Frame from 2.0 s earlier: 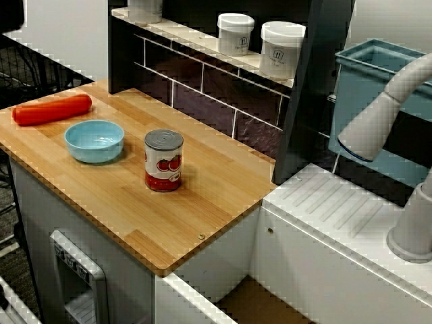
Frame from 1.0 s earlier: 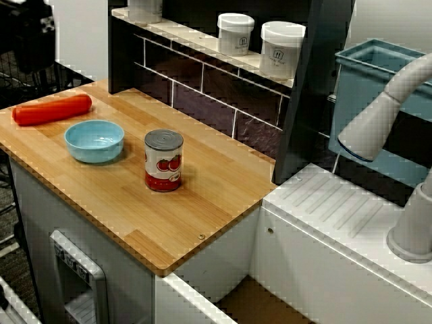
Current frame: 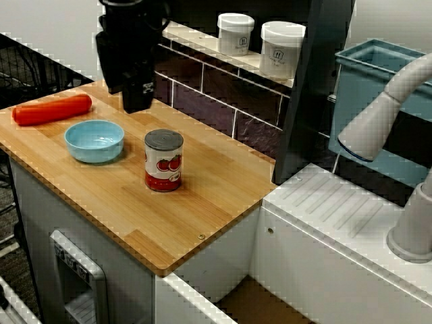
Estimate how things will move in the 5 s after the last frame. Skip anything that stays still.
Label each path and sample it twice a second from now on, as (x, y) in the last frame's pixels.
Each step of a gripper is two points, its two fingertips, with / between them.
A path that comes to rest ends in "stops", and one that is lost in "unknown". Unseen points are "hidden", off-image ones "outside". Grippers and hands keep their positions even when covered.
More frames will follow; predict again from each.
tomato can: (163, 160) (163, 160) (163, 160) (163, 160) (163, 160) (163, 160) (163, 160) (162, 159) (153, 152) (139, 138) (127, 123)
light blue bowl: (95, 141) (95, 141) (95, 141) (95, 141) (95, 141) (95, 141) (95, 141) (95, 141) (95, 141) (90, 140) (82, 138)
black robot gripper: (115, 92)/(134, 111) (119, 93)/(143, 109) (124, 100)/(154, 123) (125, 106)/(155, 130) (137, 140)/(164, 165) (157, 161)/(184, 188) (176, 173)/(203, 200) (185, 181)/(212, 209) (171, 170)/(196, 197) (154, 151)/(178, 176) (140, 128)/(162, 148)

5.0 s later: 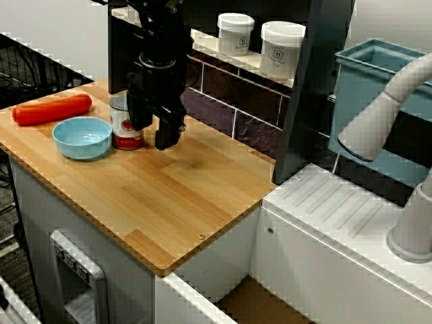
tomato can: (127, 123) (123, 120) (123, 120) (123, 120) (123, 120) (123, 120) (123, 120) (129, 127) (144, 142) (155, 150) (165, 159)
black robot gripper: (140, 128)/(162, 148) (131, 119)/(155, 137) (120, 89)/(148, 104) (95, 68)/(120, 86) (86, 77)/(110, 93) (80, 86)/(103, 101) (86, 95)/(107, 111) (94, 100)/(114, 116) (108, 109)/(129, 126) (114, 116)/(135, 134) (119, 123)/(140, 141)

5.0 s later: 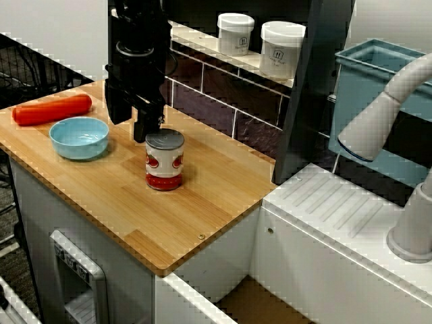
tomato can: (165, 159) (172, 171) (174, 173) (174, 173) (174, 173) (174, 173) (174, 173) (178, 171) (190, 160) (198, 153) (200, 151)
black robot gripper: (119, 123)/(140, 141) (123, 132)/(144, 153) (117, 133)/(140, 155) (114, 147)/(136, 171) (110, 162)/(133, 188) (106, 176)/(129, 205) (120, 178)/(144, 205) (139, 175)/(163, 201) (160, 168)/(184, 192) (169, 157)/(194, 179) (162, 149)/(188, 170)

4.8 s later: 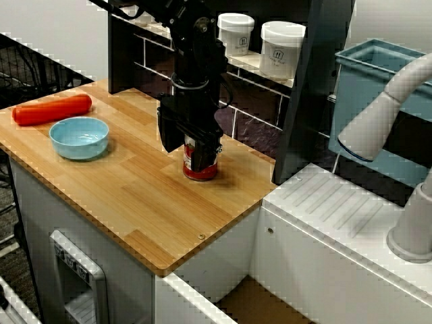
light blue bowl: (79, 138) (79, 138) (79, 138) (79, 138) (79, 138) (79, 138) (69, 132) (70, 104) (82, 75) (93, 43) (94, 16)
black robot gripper: (172, 150)/(198, 171) (147, 148)/(173, 169) (101, 130)/(124, 152) (74, 130)/(95, 153) (71, 136)/(91, 159) (76, 142)/(91, 160) (74, 138)/(83, 151) (74, 109)/(83, 121) (86, 77)/(96, 90) (96, 43)/(107, 56) (97, 12)/(109, 27)

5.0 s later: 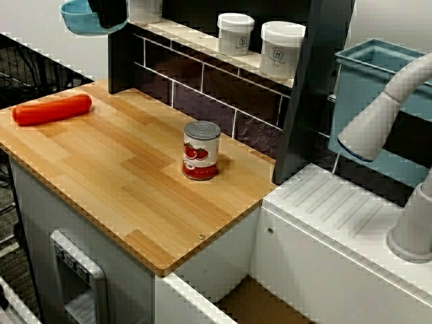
light blue bowl: (94, 16) (97, 8) (100, 33) (102, 58) (97, 92) (90, 127) (88, 136) (86, 137) stops
black robot gripper: (97, 12)/(109, 27) (99, 6)/(109, 15) (101, 33)/(111, 45) (103, 61)/(114, 74) (99, 97)/(108, 111) (93, 135)/(101, 148) (89, 143)/(100, 160) (81, 134)/(97, 154) (67, 115)/(86, 136) (40, 89)/(58, 107) (17, 67)/(36, 83)

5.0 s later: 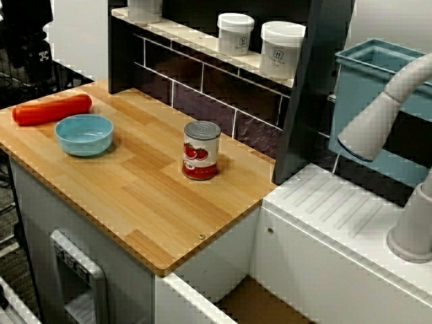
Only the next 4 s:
red toy sausage: (52, 110) (52, 110) (52, 110) (51, 109) (43, 103) (36, 98) (52, 87) (75, 85) (88, 111)
black robot gripper: (17, 67)/(36, 83) (19, 74)/(38, 91) (30, 87)/(49, 103) (47, 102)/(65, 118) (38, 100)/(54, 114) (30, 97)/(42, 110) (47, 87)/(58, 100) (69, 85)/(81, 98) (81, 113)/(93, 126)

